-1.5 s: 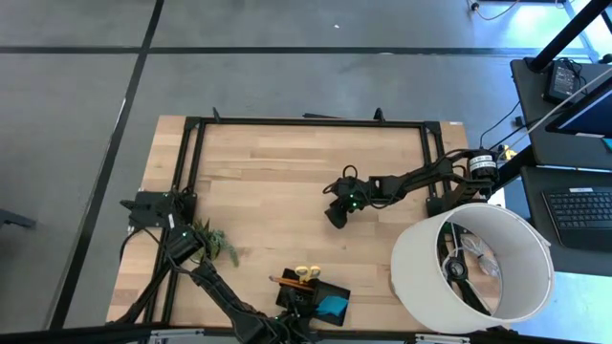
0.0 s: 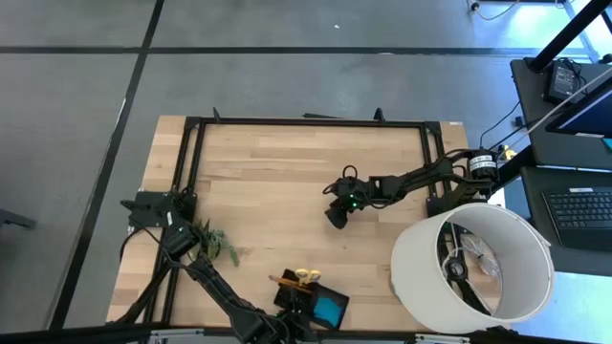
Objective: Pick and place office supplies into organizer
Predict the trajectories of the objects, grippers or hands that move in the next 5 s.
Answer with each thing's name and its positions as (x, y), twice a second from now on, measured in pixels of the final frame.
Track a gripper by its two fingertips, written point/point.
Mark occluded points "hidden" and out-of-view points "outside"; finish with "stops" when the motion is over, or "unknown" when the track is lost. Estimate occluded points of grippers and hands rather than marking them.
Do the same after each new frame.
robot's left gripper: (312, 308)/(312, 313) (313, 304)/(313, 313) (314, 304)/(314, 315) (308, 300)/(307, 311) (297, 290)/(297, 299) (286, 253)/(287, 261) (264, 194)/(266, 202) (234, 142)/(238, 151) (228, 146)/(229, 154) (210, 154)/(212, 160) (227, 169)/(228, 176)
robot's right gripper: (326, 215)/(331, 208) (326, 215)/(331, 208) (326, 215)/(331, 208) (326, 215)/(331, 208) (325, 217)/(329, 208) (314, 212)/(316, 202) (309, 206)/(309, 195) (328, 186)/(329, 174) (355, 181)/(355, 170) (369, 186)/(369, 174) (372, 179)/(373, 167)

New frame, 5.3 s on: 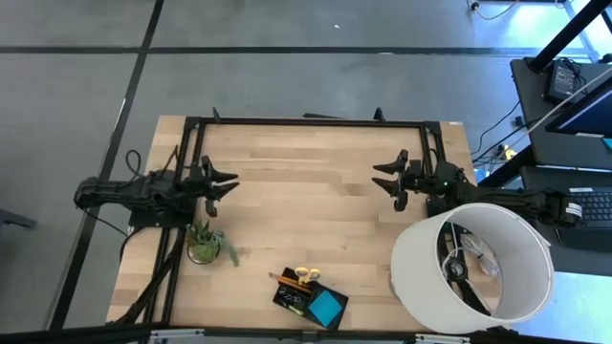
robot's right gripper: (372, 178)/(373, 167) (374, 179)/(375, 168) (380, 176)/(382, 165) (385, 177)/(387, 166) stops

